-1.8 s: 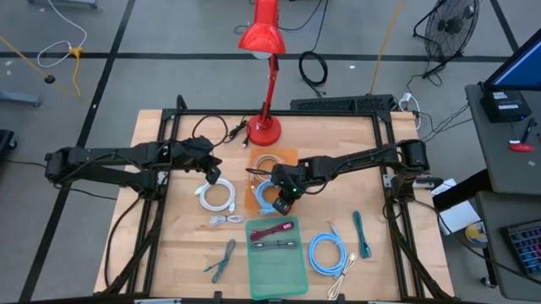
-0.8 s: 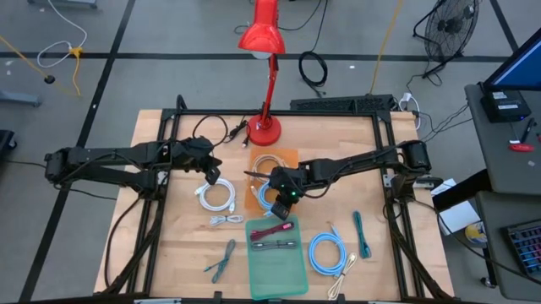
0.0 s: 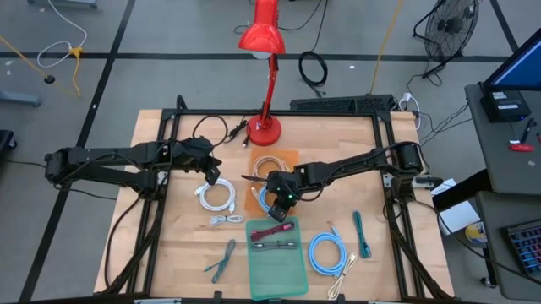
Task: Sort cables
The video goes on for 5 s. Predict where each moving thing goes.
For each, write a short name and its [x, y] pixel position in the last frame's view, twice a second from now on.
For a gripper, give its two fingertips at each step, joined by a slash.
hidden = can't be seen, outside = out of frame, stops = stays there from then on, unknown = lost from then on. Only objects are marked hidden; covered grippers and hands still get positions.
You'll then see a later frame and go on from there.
robot's left gripper: [222, 162]/[222, 162] [222, 161]/[222, 161] [220, 163]/[220, 164] [221, 168]/[222, 168] [221, 165]/[223, 171] [211, 188]/[212, 194] [227, 235]/[229, 241] [239, 251]/[242, 258] [225, 246]/[226, 254] [219, 250]/[220, 258] [220, 247]/[221, 255]
robot's right gripper: [276, 210]/[276, 210] [279, 209]/[279, 209] [273, 193]/[273, 193] [281, 165]/[281, 165] [321, 188]/[323, 185] [326, 195]/[333, 189] [326, 216]/[331, 210] [360, 228]/[365, 223] [363, 234]/[370, 230] [357, 242]/[365, 240] [356, 238]/[362, 237]

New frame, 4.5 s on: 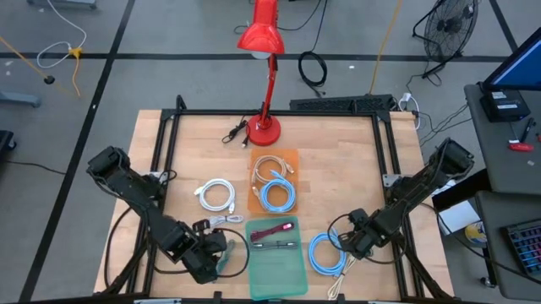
teal bundled cable: [361, 235] [357, 235] [353, 235] [350, 236] [350, 236] [349, 236] [342, 224] [328, 200] [322, 187] [312, 184] [308, 188]
robot's left gripper: [219, 250]/[220, 258] [220, 246]/[221, 255] [219, 248]/[220, 256] [219, 248]/[220, 256] [218, 247]/[219, 255] [216, 245]/[217, 253] [216, 243]/[217, 251] [227, 216]/[231, 223] [273, 171]/[274, 176] [301, 170]/[302, 175] [310, 174]/[312, 180]
robot's right gripper: [357, 242]/[365, 240] [356, 238]/[362, 237] [355, 236]/[359, 235] [352, 236]/[355, 236] [346, 234]/[352, 233] [343, 234]/[353, 232] [348, 235]/[348, 235] [324, 203]/[324, 203] [320, 188]/[319, 188] [307, 188]/[307, 188] [302, 190]/[302, 190]

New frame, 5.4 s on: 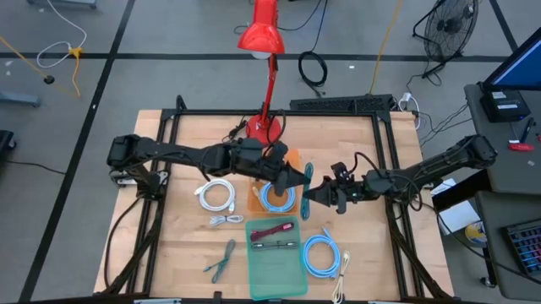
teal bundled cable: [307, 192] [269, 218] [269, 239] [268, 259] [269, 258] [267, 258] [268, 256] [268, 256] [268, 257] [268, 254] [269, 247]
green tray: [276, 258] [276, 258] [276, 258] [274, 259] [272, 259] [269, 259] [268, 257] [268, 257] [268, 257] [269, 254] [270, 246]
robot's left gripper: [310, 182]/[310, 183] [279, 208]/[279, 209] [278, 235]/[278, 236] [280, 260]/[280, 261] [279, 257]/[279, 258] [276, 259]/[276, 260] [275, 247]/[274, 257] [273, 260]/[273, 261] [273, 259]/[273, 259] [266, 268]/[266, 268] [266, 255]/[266, 255]
robot's right gripper: [303, 192]/[302, 192] [316, 206]/[310, 203] [304, 189]/[303, 186] [303, 188]/[302, 184] [303, 188]/[302, 185] [303, 188]/[302, 185] [303, 189]/[302, 185] [302, 187]/[302, 184] [301, 183]/[302, 180] [301, 177]/[301, 174] [301, 178]/[301, 175]

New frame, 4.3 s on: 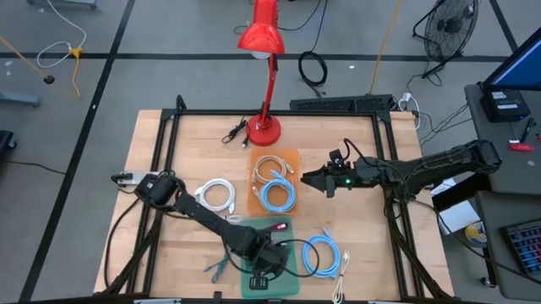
light blue coiled cable: [277, 193] [278, 188] [279, 184] stops
teal bundled cable: [268, 257] [269, 250] [270, 243] [271, 238] [271, 234] [271, 228] [272, 223] stops
green tray: [268, 257] [269, 249] [271, 242] stops
orange tray: [273, 181] [274, 176] [275, 171] stops
beige coiled cable: [271, 172] [272, 168] [272, 164] stops
maroon bundled cable: [265, 231] [268, 223] [270, 216] hidden hidden hidden hidden hidden [271, 210] stops
dark grey bundled cable: hidden hidden [270, 230] hidden hidden hidden hidden hidden [272, 216] stops
robot's left gripper: [268, 266]/[268, 266] [267, 263]/[267, 263] [267, 248]/[267, 248] [269, 245]/[269, 245] [268, 236]/[268, 236] [271, 227]/[271, 227] [273, 219]/[273, 219] [272, 228]/[272, 228] [277, 217]/[277, 217] [234, 195]/[234, 195] [221, 198]/[221, 198]
robot's right gripper: [301, 179]/[302, 176] [301, 177]/[301, 174] [301, 177]/[301, 174] [301, 177]/[301, 174] [301, 177]/[301, 174] [301, 179]/[301, 176] [301, 181]/[301, 178] [301, 182]/[301, 179] [301, 182]/[301, 179] [301, 184]/[301, 181] [303, 194]/[303, 191]

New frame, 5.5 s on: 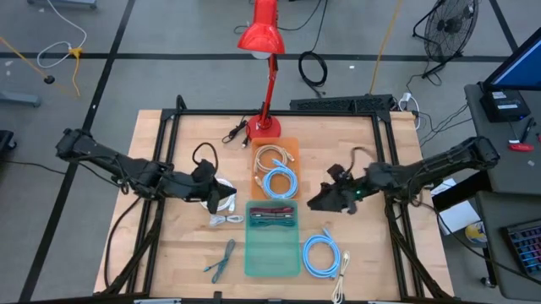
light blue coiled cable: [321, 255] [321, 255] [321, 255] [321, 255] [321, 255] [321, 256] [319, 258] [318, 258] [316, 258] [312, 235] [307, 206]
robot's left gripper: [237, 191]/[238, 191] [230, 206]/[230, 206] [225, 214]/[225, 215] [223, 219]/[223, 220] stops
robot's right gripper: [311, 207]/[307, 205] [317, 234]/[312, 227] [317, 260]/[323, 255] [330, 246]/[338, 241] [331, 245]/[338, 239] [331, 247]/[339, 243] [326, 246]/[334, 242] [325, 250]/[332, 246] [327, 250]/[331, 248] [343, 236]/[345, 235] [319, 202]/[322, 202]

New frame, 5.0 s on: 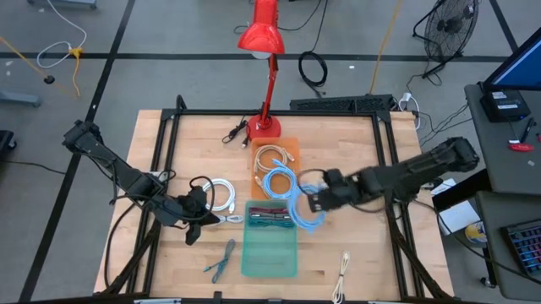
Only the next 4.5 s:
light blue coiled cable: [307, 206] [285, 166] [278, 159] [272, 153] [271, 152] [273, 156] stops
robot's left gripper: [221, 221]/[221, 222] [228, 203]/[228, 204] [233, 188]/[233, 188] [233, 185]/[233, 186] [233, 184]/[234, 184] [233, 184]/[234, 185] [233, 185]/[233, 185] [239, 168]/[239, 169] [261, 172]/[261, 175] [266, 170]/[264, 182]
robot's right gripper: [319, 202]/[322, 202] [294, 163]/[296, 163] [279, 153]/[281, 153] [281, 145]/[283, 145] [281, 147]/[283, 147] [286, 153]/[289, 152] [280, 152]/[286, 151] [275, 151]/[281, 150] [286, 153]/[292, 151] [293, 162]/[300, 159]

